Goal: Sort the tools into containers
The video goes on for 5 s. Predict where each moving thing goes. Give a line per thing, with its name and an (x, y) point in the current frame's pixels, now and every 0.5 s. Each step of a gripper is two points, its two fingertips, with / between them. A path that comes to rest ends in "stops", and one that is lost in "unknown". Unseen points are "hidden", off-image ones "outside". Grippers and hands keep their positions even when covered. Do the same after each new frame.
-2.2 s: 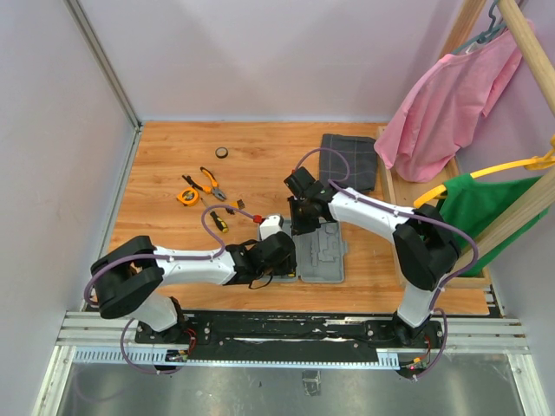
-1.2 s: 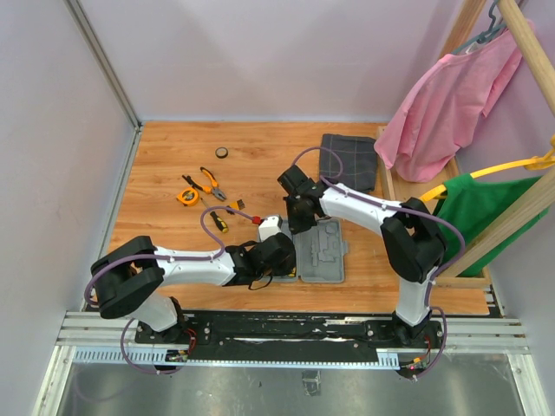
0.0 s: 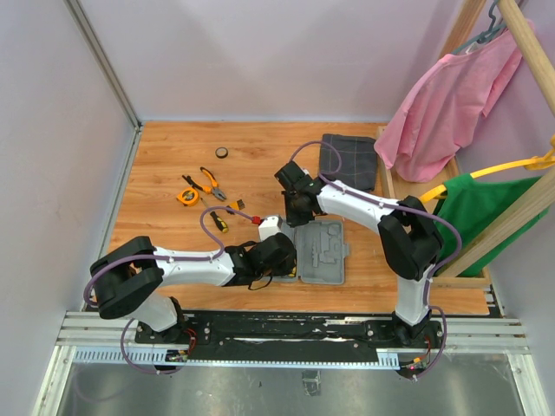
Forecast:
black and yellow screwdriver: (293, 253) (294, 253) (296, 253) (296, 253) (296, 253) (296, 253) (297, 253) (304, 253) stops
robot's left gripper: (288, 264)/(294, 263) (288, 264)/(294, 263) (289, 263)/(294, 263) (290, 263)/(293, 262) (290, 263)/(293, 262) (290, 262)/(293, 262) (290, 262)/(294, 262) (300, 263)/(304, 263) stops
robot's right gripper: (291, 225)/(292, 225) (292, 229)/(293, 229) (295, 231)/(295, 231) (297, 230)/(298, 229) (298, 231)/(299, 231) (299, 233)/(300, 233) (299, 236)/(300, 236) stops

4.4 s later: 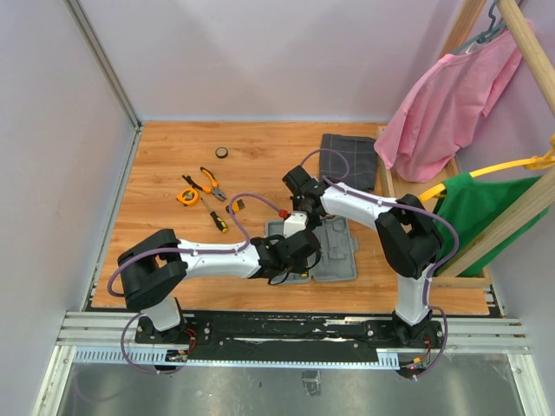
grey plastic tool case: (310, 251) (310, 251) (312, 250) (317, 248) (319, 247) (320, 248) (319, 257) (312, 262) (305, 266) (297, 269) (297, 269)
black and yellow screwdriver: (304, 253) (304, 253) (306, 252) (313, 249) (314, 248) (315, 249) (311, 260) (304, 264) (297, 266) (290, 267) (290, 267)
robot's left gripper: (298, 265)/(303, 266) (299, 266)/(303, 267) (303, 266)/(307, 268) (310, 264)/(315, 265) (312, 263)/(316, 264) (312, 263)/(316, 264) (304, 276)/(307, 277) (296, 277)/(300, 277) (276, 273)/(287, 276) (259, 260)/(272, 261) (248, 262)/(261, 263)
robot's right gripper: (300, 237)/(301, 237) (300, 237)/(301, 237) (301, 237)/(302, 237) (304, 236)/(304, 236) (305, 236)/(305, 236) (306, 235)/(306, 235) (306, 242)/(307, 242) (304, 245)/(305, 244) (302, 236)/(306, 236) (303, 257)/(313, 256) (302, 248)/(307, 248)

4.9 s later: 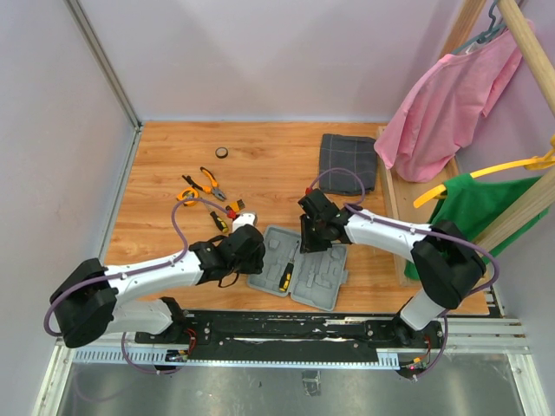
grey plastic tool case: (297, 269) (297, 269) (299, 269) (302, 269) (303, 269) (302, 268) (302, 268) (302, 268) (298, 259) stops
black and yellow screwdriver: (290, 267) (290, 267) (291, 267) (294, 267) (295, 267) (294, 266) (294, 266) (293, 265) (290, 258) stops
robot's left gripper: (249, 262)/(262, 263) (249, 255)/(261, 256) (261, 257)/(265, 258) (263, 257)/(266, 257) (263, 257)/(266, 257) (262, 256)/(265, 257) (262, 256)/(265, 257) (262, 256)/(265, 257) (259, 249)/(261, 249) (249, 242)/(260, 244) (274, 252)/(284, 255)
robot's right gripper: (302, 250)/(307, 250) (297, 229)/(303, 229) (296, 242)/(301, 242) (302, 247)/(305, 247) (301, 249)/(304, 248) (300, 246)/(303, 245) (298, 243)/(301, 243) (296, 243)/(298, 243) (296, 233)/(299, 233) (296, 231)/(301, 231) (291, 227)/(294, 227)

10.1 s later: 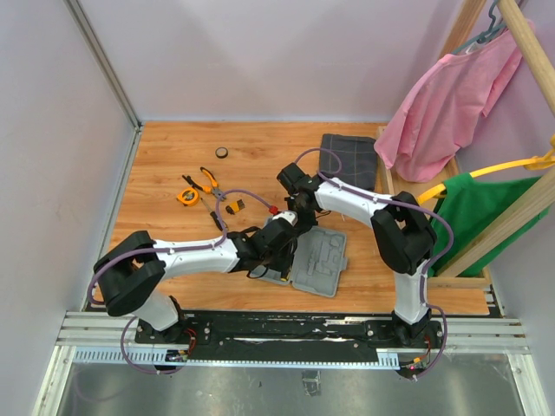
robot's left gripper: (286, 263)/(289, 264) (288, 266)/(291, 267) (288, 264)/(292, 265) (282, 244)/(292, 247) (247, 237)/(257, 237) (243, 234)/(253, 233) (223, 227)/(236, 224) (206, 225)/(223, 219) (209, 225)/(226, 218) (213, 221)/(221, 218) (213, 223)/(218, 221)
robot's right gripper: (296, 236)/(297, 236) (296, 237)/(297, 237) (296, 236)/(297, 236) (298, 232)/(307, 231) (297, 255)/(307, 255) (297, 251)/(300, 251) (299, 242)/(303, 242) (301, 226)/(312, 224) (313, 246)/(334, 241) (313, 246)/(341, 240) (316, 242)/(346, 236)

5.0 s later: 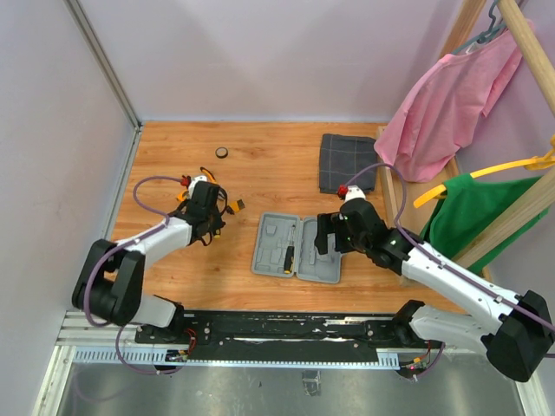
black and yellow screwdriver: (213, 218) (224, 206) (251, 215) (281, 239) hidden hidden hidden hidden hidden hidden (276, 228)
robot's left gripper: (213, 222)/(218, 220) (218, 206)/(223, 205) (250, 221)/(254, 222) (277, 246)/(281, 249) (293, 267)/(296, 271) (294, 273)/(297, 278) (292, 270)/(295, 275) (282, 244)/(294, 258) (264, 226)/(280, 232) (258, 221)/(275, 222) (261, 219)/(274, 219)
robot's right gripper: (316, 241)/(346, 236) (316, 226)/(345, 215) (299, 247)/(315, 215) (303, 270)/(303, 236) (305, 272)/(299, 250) (309, 265)/(306, 256) (307, 262)/(306, 261) (307, 256)/(307, 254) (297, 249)/(298, 248) (282, 241)/(283, 240) (278, 242)/(279, 241)

